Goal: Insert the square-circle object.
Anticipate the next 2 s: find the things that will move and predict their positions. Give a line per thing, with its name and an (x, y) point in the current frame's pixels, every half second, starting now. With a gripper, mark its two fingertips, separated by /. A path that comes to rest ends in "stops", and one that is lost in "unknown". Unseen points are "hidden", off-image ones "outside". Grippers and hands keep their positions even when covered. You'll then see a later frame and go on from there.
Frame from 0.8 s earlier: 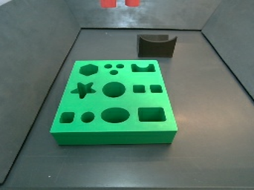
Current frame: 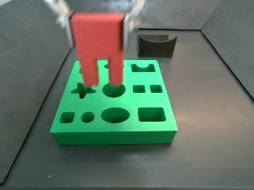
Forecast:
red two-pronged square-circle peg: (99, 46) (85, 77) (74, 99) (73, 106) (75, 110)
robot gripper: (73, 47)/(125, 48) (61, 79)/(110, 80) (51, 101)/(98, 102) (50, 110)/(96, 111) (54, 115)/(99, 115)

